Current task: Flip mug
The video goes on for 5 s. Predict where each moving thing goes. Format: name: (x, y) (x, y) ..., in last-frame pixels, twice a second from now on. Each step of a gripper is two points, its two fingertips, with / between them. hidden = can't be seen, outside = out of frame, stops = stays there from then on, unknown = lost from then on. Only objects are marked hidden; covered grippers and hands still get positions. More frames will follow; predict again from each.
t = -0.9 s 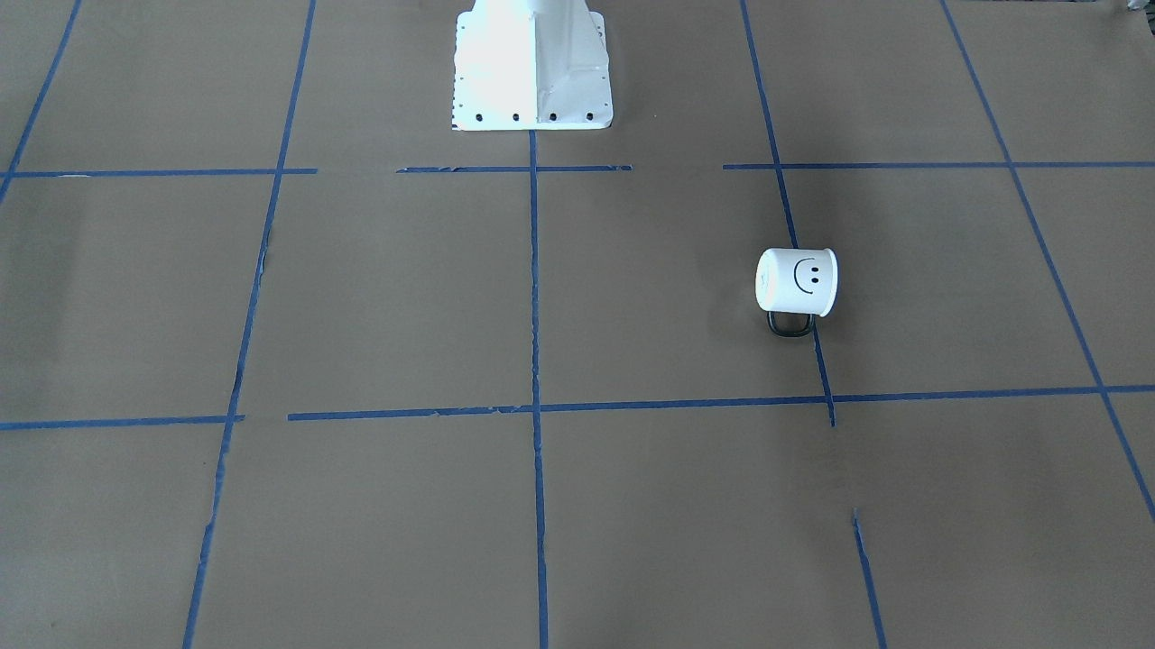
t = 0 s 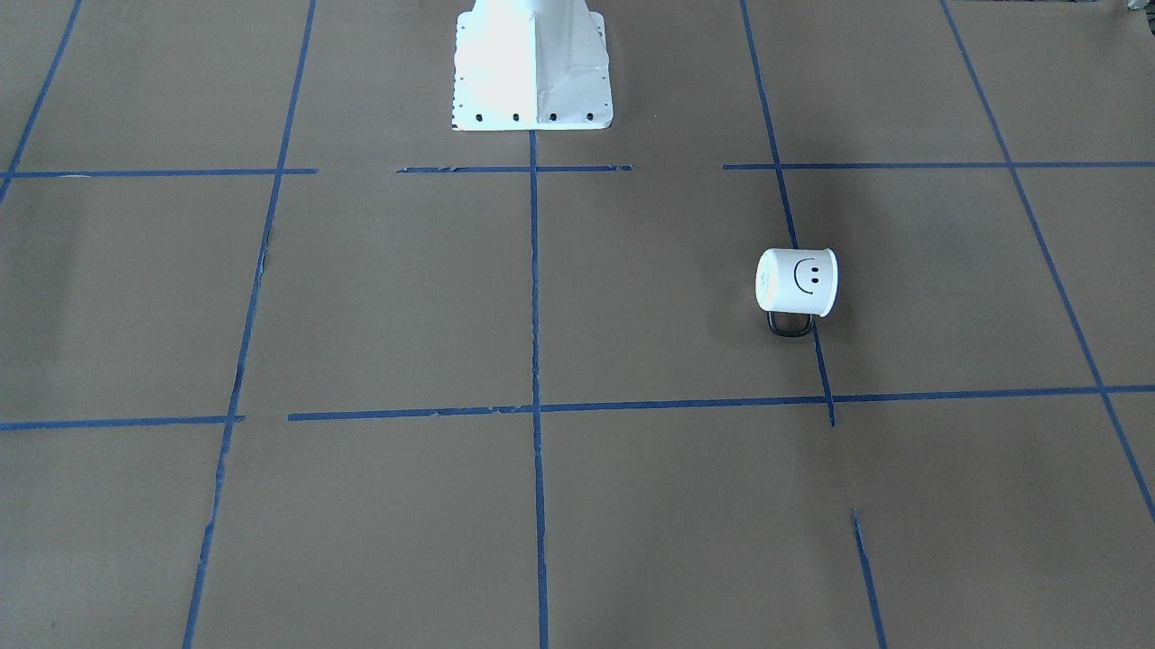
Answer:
white smiley mug: (796, 285) (796, 285) (796, 285) (796, 285) (796, 285) (788, 281) (771, 278) (738, 287) (683, 317) (621, 339) (586, 318)
robot's left gripper: outside (1144, 284)/(1077, 260) (991, 261)/(946, 239) (895, 261)/(866, 232) (826, 285)/(808, 251) (796, 278)/(784, 253) (762, 262)/(761, 260) (735, 266)/(734, 265) (672, 306)/(670, 305) (591, 343)/(588, 343) (550, 322)/(547, 323)

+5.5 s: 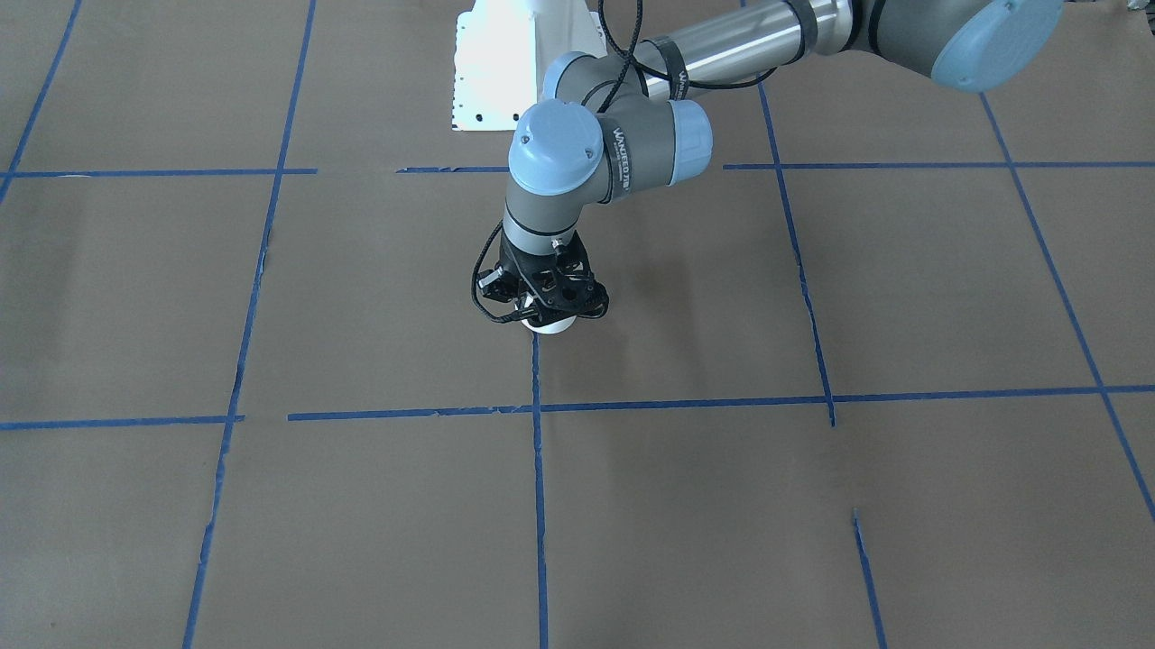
robot's left gripper: (522, 302)/(519, 303) (533, 289)/(494, 299) (625, 263)/(558, 266) (910, 303)/(837, 287) outside/(1124, 257) outside outside stops

